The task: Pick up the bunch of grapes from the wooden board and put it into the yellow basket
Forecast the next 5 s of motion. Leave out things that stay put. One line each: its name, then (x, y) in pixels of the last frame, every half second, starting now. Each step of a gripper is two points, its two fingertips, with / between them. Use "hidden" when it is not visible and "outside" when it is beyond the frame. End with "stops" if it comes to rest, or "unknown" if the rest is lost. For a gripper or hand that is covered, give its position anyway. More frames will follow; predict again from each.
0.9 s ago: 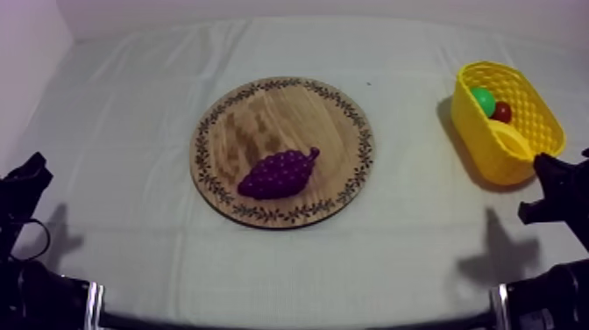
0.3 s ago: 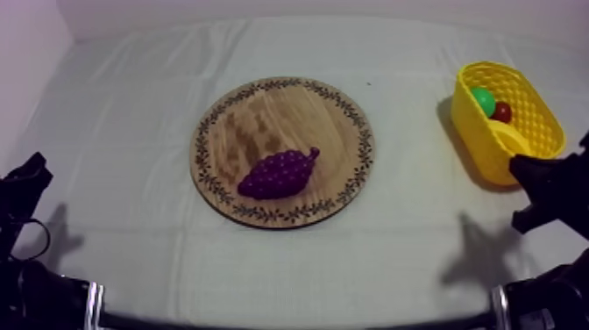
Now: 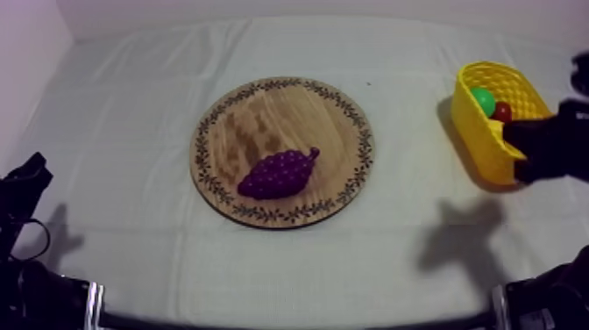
purple bunch of grapes: (278, 174) (278, 174) (278, 174) (278, 174) (278, 174) (278, 174) (278, 174) (278, 174) (277, 170) (272, 147) (290, 98)
robot's right gripper: (510, 128)/(510, 127) (450, 46)/(451, 45) (378, 51)/(378, 50) (321, 60)/(320, 55) (313, 103)/(315, 35) (302, 151)/(301, 78) (298, 186)/(297, 123) (294, 196)/(294, 137) (293, 191)/(294, 147) (293, 177)/(294, 136) (300, 118)/(307, 74)

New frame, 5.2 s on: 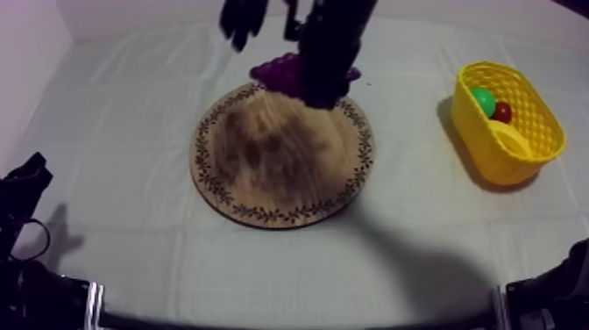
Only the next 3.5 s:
purple bunch of grapes: (300, 76) (410, 38) (484, 48) (524, 74) (526, 115) (512, 150) stops
robot's right gripper: (318, 98)/(331, 57) (417, 57)/(439, 31) (495, 59)/(520, 42) (529, 97)/(555, 85) (523, 113)/(555, 101) (519, 111)/(556, 97) (541, 95)/(553, 90) (559, 103)/(560, 103)

